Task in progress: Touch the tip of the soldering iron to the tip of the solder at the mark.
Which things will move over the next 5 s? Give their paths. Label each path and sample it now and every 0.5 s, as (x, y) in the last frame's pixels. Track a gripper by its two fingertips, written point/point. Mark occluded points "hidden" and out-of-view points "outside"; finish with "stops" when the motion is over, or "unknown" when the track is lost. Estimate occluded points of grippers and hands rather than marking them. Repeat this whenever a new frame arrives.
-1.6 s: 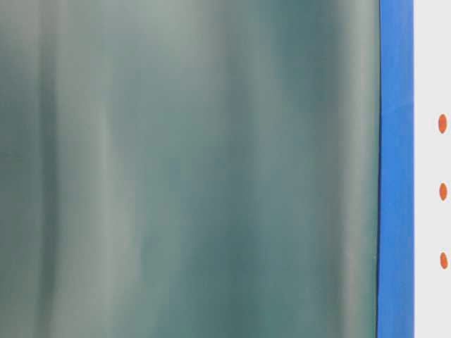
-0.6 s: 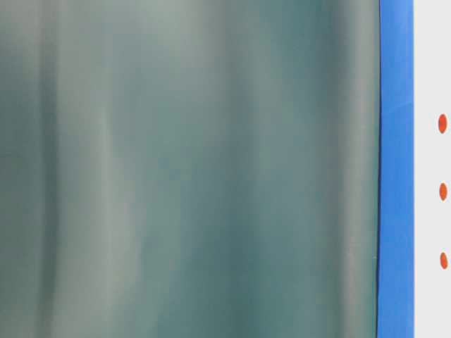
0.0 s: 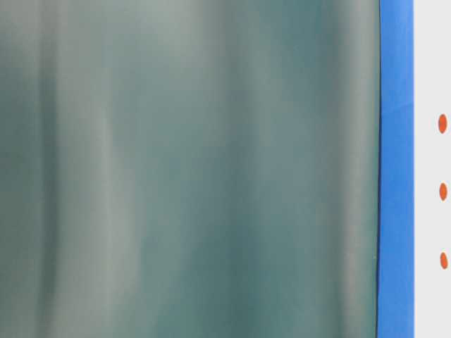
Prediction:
red-handled soldering iron: hidden hidden hidden hidden hidden (445, 15) (401, 48) (366, 64) (365, 61) (365, 72) (365, 100)
yellow solder wire: hidden hidden hidden hidden hidden hidden (410, 304) (377, 292) (375, 292) (392, 303) (404, 310)
left gripper: outside outside outside outside outside outside outside (369, 322)/(365, 315) (367, 321)/(363, 314) (378, 337)/(373, 332) outside
right gripper: outside outside outside outside outside outside (402, 8)/(397, 2) (382, 29)/(377, 25) (380, 26)/(376, 22) (380, 40)/(376, 36) (379, 73)/(375, 70)

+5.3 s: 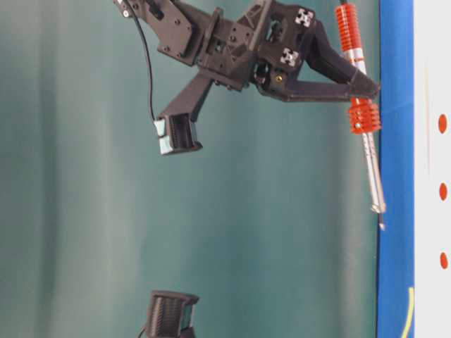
red-handled soldering iron: (364, 114) (374, 117) (383, 124) (391, 141) (412, 148) stops
yellow solder wire: (410, 314) (429, 309) (441, 305) (442, 305) (440, 304) (439, 301) (439, 301) (439, 301) (439, 301) (433, 305) (424, 314)
left gripper: outside outside (427, 337)/(424, 332) (429, 336)/(425, 331) (427, 334)/(424, 328) (428, 329)/(424, 323) (428, 329)/(425, 323) (428, 330)/(425, 323) (429, 331)/(425, 324) (429, 332)/(426, 325) outside
right gripper: (379, 90)/(375, 87) (389, 92)/(385, 89) (397, 100)/(393, 97) (406, 118)/(402, 115) (426, 124)/(422, 121) (428, 119)/(424, 117) stops

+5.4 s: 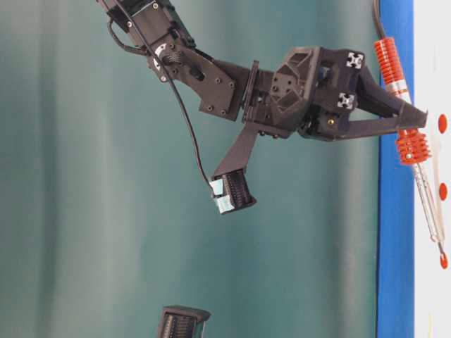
red-handled soldering iron: (412, 144) (393, 96) (382, 66) (383, 64) (386, 61) (388, 62) (394, 68) (406, 80) stops
yellow solder wire: (430, 326) (430, 326) (418, 311) (402, 282) (404, 271) (409, 272) stops
left gripper: outside outside outside (404, 285)/(401, 278) (418, 258)/(415, 251) (425, 258)/(421, 251) (428, 258)/(425, 251) stops
right gripper: (426, 120)/(422, 117) (405, 68)/(401, 64) (393, 35)/(390, 32) (395, 32)/(392, 29) (398, 30)/(394, 27) (400, 30)/(396, 27) (407, 37)/(403, 34) (420, 52)/(416, 50) stops

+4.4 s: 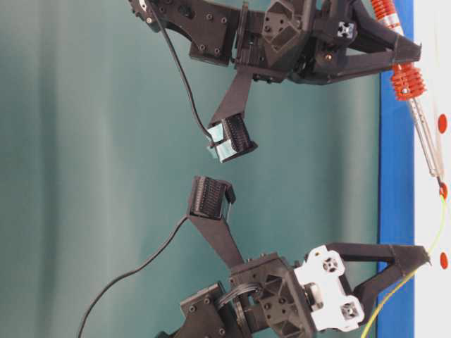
red-handled soldering iron: (407, 81) (407, 81) (407, 81) (407, 81) (407, 81) (406, 81) (401, 79) (396, 67) (391, 53) (387, 39) (390, 39)
yellow solder wire: (412, 273) (412, 273) (412, 273) (414, 274) (416, 276) (415, 278) (401, 282) (387, 267) (372, 246) (358, 225) (372, 228)
left gripper: (429, 258)/(426, 251) (429, 258)/(426, 251) (429, 258)/(426, 251) (430, 261)/(426, 254) (430, 263)/(427, 256) (426, 268)/(423, 261) (403, 285)/(400, 278) (398, 256)/(395, 249) (397, 216)/(394, 210) (396, 176)/(393, 170) (416, 178)/(413, 172)

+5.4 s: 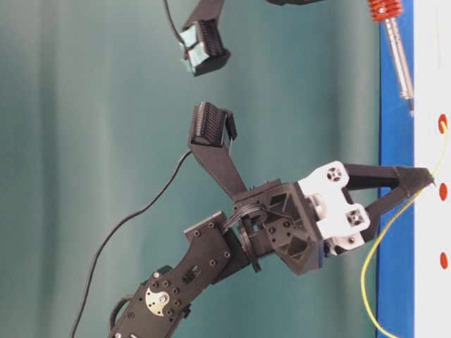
red-handled soldering iron: (393, 39) (412, 37) (417, 38) (417, 38) (417, 38) (417, 38) (417, 38) (417, 39) (406, 41) (359, 43) (345, 48)
yellow solder wire: (384, 231) (385, 232) (386, 233) (387, 233) (387, 233) (387, 233) (386, 235) (382, 248) (383, 271) (380, 268) hidden
left gripper: (433, 180)/(429, 173) (433, 181)/(430, 174) (435, 183)/(432, 176) (435, 184)/(432, 177) (435, 184)/(432, 177) (435, 184)/(432, 177) (434, 187)/(430, 179) (419, 211)/(416, 204) (388, 269)/(383, 262) (384, 268)/(380, 261) (442, 329)/(434, 321)

